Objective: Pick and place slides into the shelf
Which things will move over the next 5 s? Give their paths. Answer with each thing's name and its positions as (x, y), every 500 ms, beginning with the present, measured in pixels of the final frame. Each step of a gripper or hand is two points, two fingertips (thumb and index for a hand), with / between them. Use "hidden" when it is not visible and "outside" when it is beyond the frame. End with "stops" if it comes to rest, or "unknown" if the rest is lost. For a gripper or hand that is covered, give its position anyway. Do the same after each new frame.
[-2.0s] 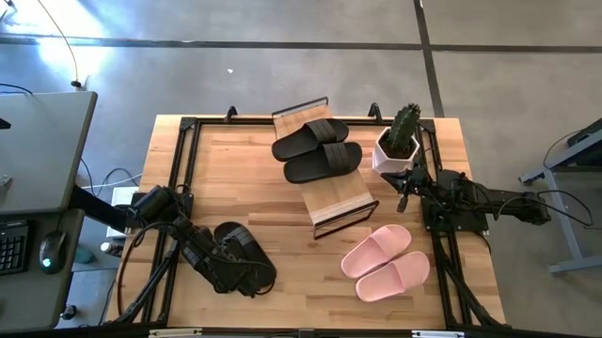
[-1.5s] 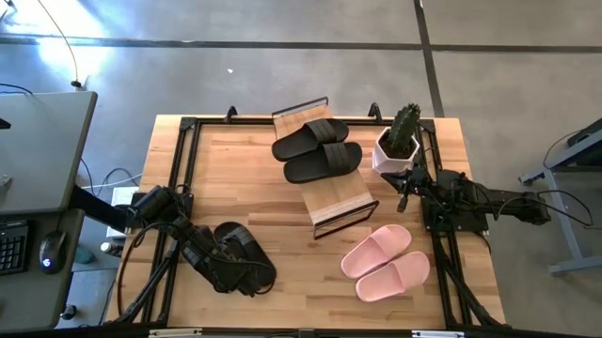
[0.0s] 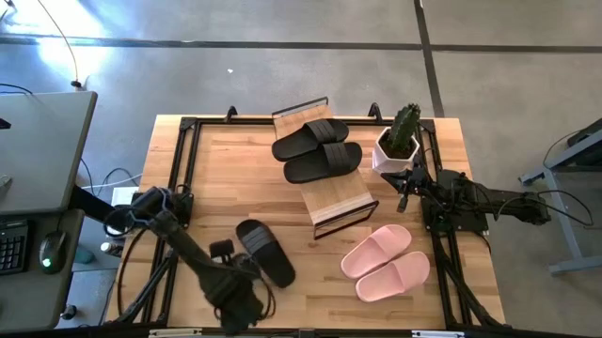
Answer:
black slide sandal: (235, 287) (248, 290) (251, 261) (238, 216) (231, 188) (238, 179) (235, 170) (246, 168) (255, 167) (261, 164) (260, 162)
hand on the left: outside outside outside outside outside outside outside outside (179, 334)/(184, 323) (189, 330)/(198, 318) (186, 332)/(199, 321)
robot's left gripper: (228, 272)/(228, 272) (256, 275)/(256, 275) (258, 241)/(258, 242) (231, 174)/(231, 174) (235, 174)/(235, 174) (239, 158)/(239, 158) (242, 157)/(242, 157) (258, 156)/(258, 156) (265, 155)/(265, 155) (272, 152)/(272, 152) (270, 148)/(268, 150)

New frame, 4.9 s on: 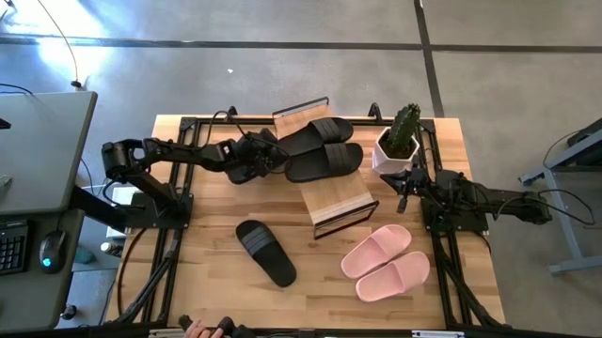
black slide sandal: (261, 162) (260, 161) (260, 161) (260, 161) (260, 161) (260, 161) (260, 161) (261, 160) (270, 156) (281, 154) (291, 152)
robot's left gripper: (270, 149)/(269, 150) (270, 146)/(266, 150) (267, 150)/(261, 155) (261, 147)/(256, 152) (241, 131)/(241, 138) (244, 139)/(246, 142) (218, 160)/(218, 160) (220, 175)/(220, 175) (236, 175)/(236, 175) (250, 168)/(250, 168) (260, 167)/(260, 167)

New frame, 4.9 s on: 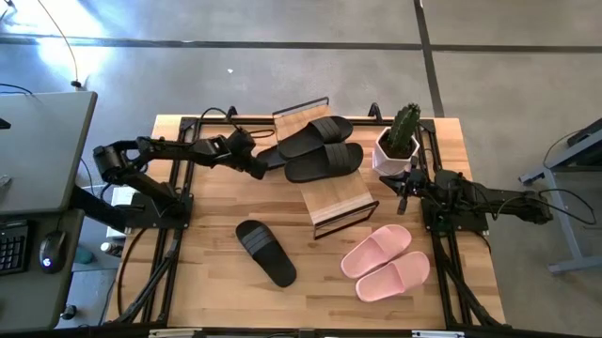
black slide sandal: (289, 153) (298, 148) stops
robot's left gripper: (257, 167)/(257, 167) (266, 162)/(266, 162) (270, 158)/(270, 158) (271, 157)/(271, 157) (260, 160)/(260, 160) (255, 204)/(255, 204) (271, 220)/(271, 220) (265, 230)/(265, 230) (257, 248)/(258, 252) (262, 244)/(265, 258) (257, 237)/(258, 246)

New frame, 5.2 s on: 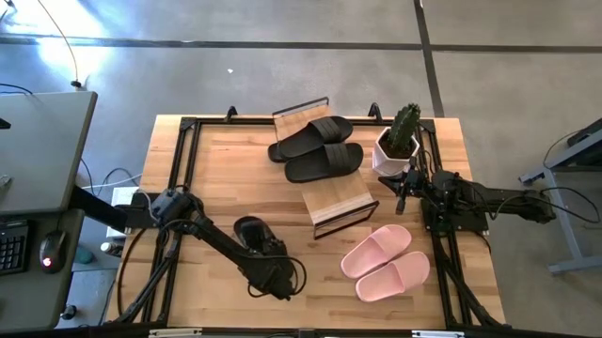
black slide sandal: (263, 251) (272, 257) (267, 265) (248, 252) (236, 217) (237, 202) (252, 195) (265, 192) (268, 201) (270, 192) (269, 182)
robot's left gripper: (257, 235)/(258, 242) (258, 236)/(258, 236) (269, 241)/(269, 242) (252, 230)/(252, 230) (246, 197)/(246, 197) (241, 193)/(241, 193) (256, 182)/(256, 182) (269, 183)/(269, 183) (277, 191)/(277, 191) (276, 178)/(276, 178) (276, 172)/(276, 173)

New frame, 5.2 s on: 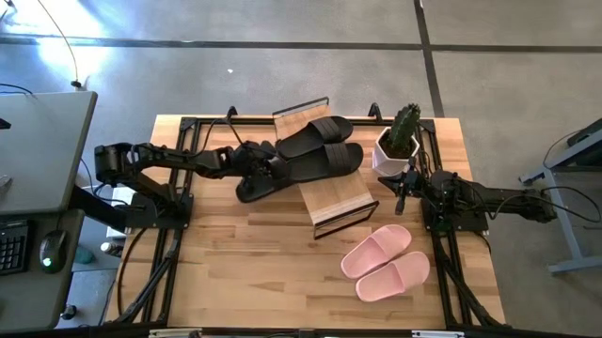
black slide sandal: (268, 179) (267, 176) (268, 176) (268, 176) (268, 176) (268, 176) (275, 174) (287, 171) (297, 168) (303, 166) (308, 165)
robot's left gripper: (275, 168)/(274, 170) (272, 165)/(270, 169) (270, 162)/(267, 168) (253, 159)/(253, 167) (228, 185)/(228, 185) (231, 199)/(231, 200) (240, 188)/(241, 188) (248, 181)/(249, 181) (264, 178)/(264, 178) (271, 176)/(271, 176) (275, 172)/(275, 172)

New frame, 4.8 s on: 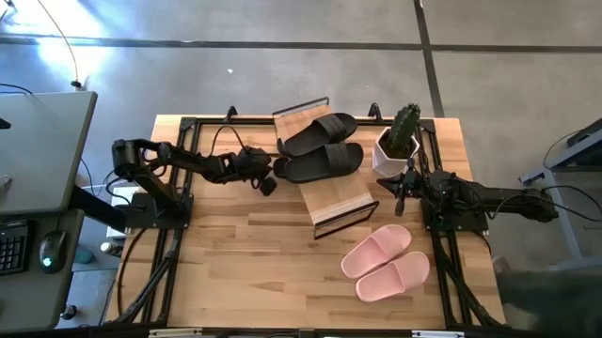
hand on the left: outside outside outside outside outside outside outside outside (221, 317)/(236, 309) (227, 309)/(245, 300) (230, 311)/(248, 301)
robot's left gripper: (272, 170)/(272, 170) (281, 171)/(281, 171) (283, 170)/(283, 170) (281, 171)/(281, 171) (280, 172)/(280, 172) (274, 162)/(274, 162) (276, 164)/(276, 164) (281, 124)/(281, 124) (309, 111)/(309, 112) (312, 120)/(312, 120) (316, 116)/(313, 121)
robot's right gripper: (377, 181)/(377, 181) (377, 182)/(377, 182) (377, 183)/(377, 183) (377, 183)/(377, 183) (377, 183)/(377, 183) (377, 183)/(377, 183) (380, 172)/(380, 172) (369, 154)/(369, 154) (365, 157)/(365, 157) (370, 165)/(370, 165) (375, 165)/(375, 165)

